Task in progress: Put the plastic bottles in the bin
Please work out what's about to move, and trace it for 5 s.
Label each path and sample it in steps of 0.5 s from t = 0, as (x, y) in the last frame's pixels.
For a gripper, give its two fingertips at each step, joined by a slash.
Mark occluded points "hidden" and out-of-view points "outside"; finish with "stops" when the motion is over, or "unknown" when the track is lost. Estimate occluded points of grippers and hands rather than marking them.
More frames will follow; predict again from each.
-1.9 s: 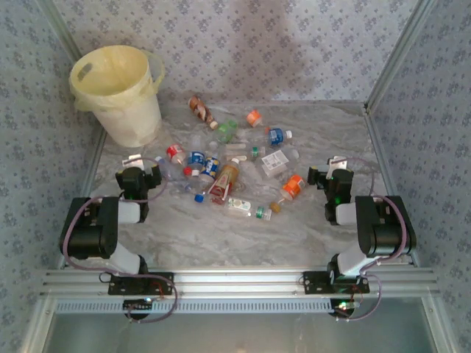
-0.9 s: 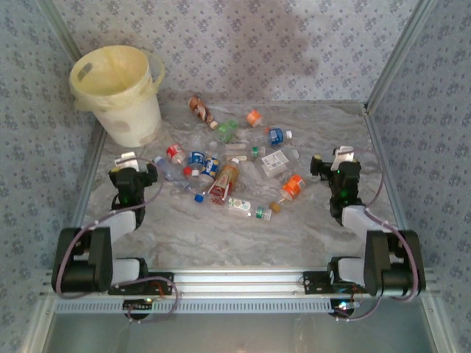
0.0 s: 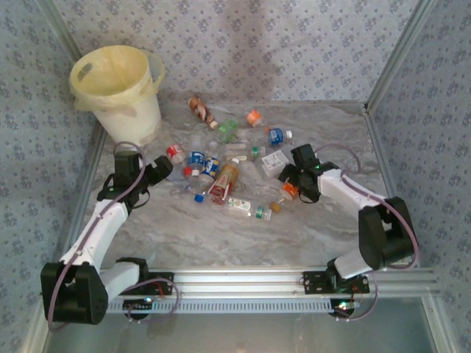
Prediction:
orange-label bottle with yellow cap: (289, 192) (289, 193) (262, 170) (234, 151) (214, 130) (130, 71) hidden hidden hidden hidden hidden
robot's left gripper: (147, 177)/(166, 164) (178, 172)/(200, 167) (220, 170)/(238, 176) (238, 166)/(251, 173) (225, 152)/(236, 155) (126, 84)/(140, 77) (101, 69)/(114, 61) (121, 84)/(137, 74) (115, 84)/(137, 70) (141, 113)/(164, 100) (151, 154)/(171, 139)
robot's right gripper: (286, 179)/(308, 192) (290, 179)/(303, 187) (267, 154)/(279, 160) (238, 141)/(249, 144) (245, 132)/(263, 139) (279, 138)/(299, 147) (280, 142)/(301, 151) (279, 144)/(301, 152) (274, 165)/(297, 168) (249, 216)/(265, 198) (258, 227)/(262, 208)

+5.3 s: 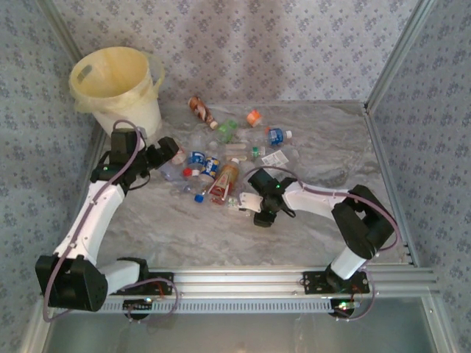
clear bottle with white and green labels: (246, 207) (239, 189) (230, 168) (198, 133) (160, 90) (114, 80) (87, 74) hidden hidden hidden hidden
robot's left gripper: (156, 162)/(174, 147) (181, 164)/(198, 152) (209, 164)/(226, 154) (215, 158)/(225, 153) (146, 88)/(160, 81) (66, 69)/(80, 58) (74, 75)/(89, 66) (72, 75)/(95, 58) (129, 104)/(155, 91) (150, 170)/(172, 156) (160, 179)/(175, 167)
robot's right gripper: (259, 221)/(261, 209) (250, 201)/(254, 191) (233, 186)/(241, 178) (222, 187)/(234, 176) (242, 167)/(265, 161) (266, 163)/(288, 166) (268, 163)/(291, 166) (272, 165)/(295, 170) (275, 167)/(299, 172) (277, 167)/(300, 172) (279, 164)/(302, 169)

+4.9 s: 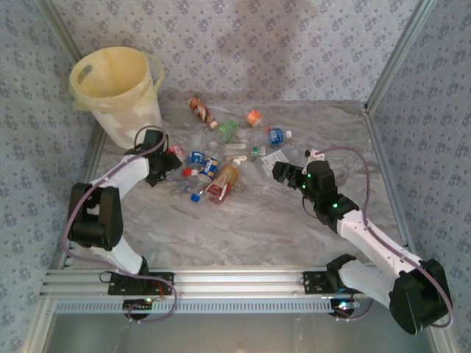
unlabelled bluish bottle: (172, 174) (168, 162) (161, 120) hidden hidden hidden hidden hidden hidden hidden hidden
Pepsi bottle with blue cap: (208, 173) (208, 173) (208, 173) (208, 173) (208, 173) (208, 173) (208, 173) (208, 173) (208, 174) (206, 174) (170, 107)
robot's left gripper: (158, 178)/(174, 165) (164, 183)/(175, 173) (162, 141)/(175, 136) (97, 61)/(112, 55) (100, 79)/(114, 71) (104, 85)/(126, 71) (150, 118)/(177, 109) (187, 163)/(207, 163) (200, 165)/(216, 167) (201, 168)/(215, 170) (173, 90)/(189, 89)

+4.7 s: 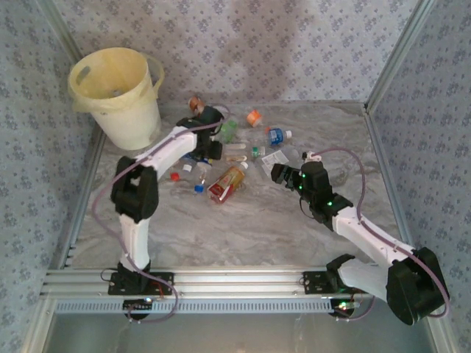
Pepsi bottle with blue cap: (206, 163) (146, 70) (88, 44) hidden hidden hidden hidden hidden hidden hidden hidden
robot's left gripper: (201, 154)/(215, 156) (129, 56)/(147, 52) (81, 40)/(98, 33) (69, 67)/(91, 53) (83, 63)/(107, 45) (150, 102)/(172, 89) (154, 136)/(176, 123) (153, 140)/(175, 126) (154, 141)/(176, 128) (154, 145)/(177, 133) (154, 147)/(176, 134)
robot's right gripper: (277, 167)/(300, 173) (274, 163)/(297, 167) (272, 162)/(294, 166) (270, 164)/(293, 168) (273, 161)/(295, 170) (269, 149)/(289, 165) (266, 155)/(283, 172) (260, 152)/(276, 170) (266, 172)/(281, 186) (270, 174)/(290, 181) (272, 167)/(291, 169)

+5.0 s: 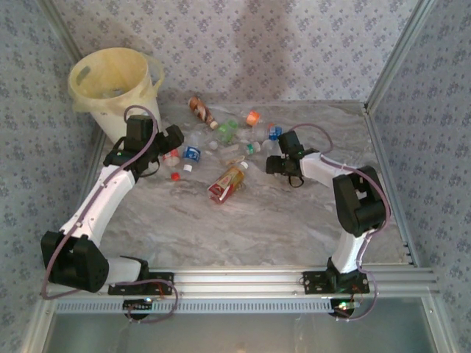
square clear bottle with white label: (275, 159) (275, 154) (249, 145) (228, 136) (196, 103) (135, 64) hidden hidden hidden hidden hidden
robot's left gripper: (154, 147)/(176, 134) (171, 147)/(191, 136) (214, 136)/(223, 137) (228, 131)/(230, 133) (197, 100)/(205, 99) (113, 65)/(127, 59) (86, 45)/(100, 40) (107, 70)/(120, 60) (114, 69)/(131, 52) (142, 96)/(160, 80) (155, 146)/(173, 132)
robot's right gripper: (271, 167)/(291, 169) (273, 168)/(288, 167) (244, 157)/(252, 154) (229, 154)/(231, 151) (256, 146)/(271, 143) (279, 159)/(303, 159) (280, 159)/(305, 160) (282, 159)/(307, 161) (283, 162)/(308, 166) (276, 151)/(299, 146) (276, 139)/(289, 123)

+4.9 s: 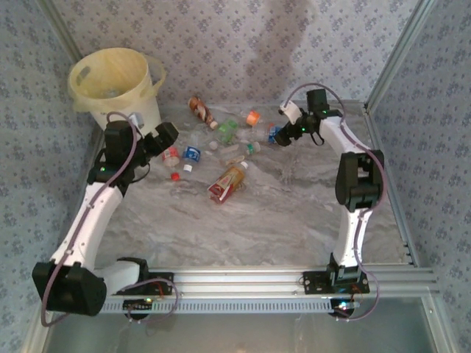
wide blue-label bottle with white cap: (269, 134) (268, 134) (270, 136) (274, 139) (270, 134) (251, 143) (237, 150) (226, 145) (191, 122) (137, 85) hidden
robot's left gripper: (156, 144)/(174, 130) (150, 160)/(169, 145) (147, 163)/(167, 148) (152, 165)/(171, 151) (183, 155)/(199, 145) (221, 147)/(235, 142) (229, 142)/(243, 137) (227, 136)/(237, 132) (184, 114)/(196, 108) (110, 70)/(127, 63) (74, 46)/(92, 39)
robot's right gripper: (276, 137)/(290, 122) (275, 144)/(284, 128) (274, 142)/(280, 129) (280, 147)/(285, 135) (273, 143)/(284, 133) (248, 160)/(259, 158) (232, 164)/(241, 163) (235, 163)/(249, 161) (270, 157)/(293, 159) (281, 160)/(304, 167) (281, 161)/(304, 168)

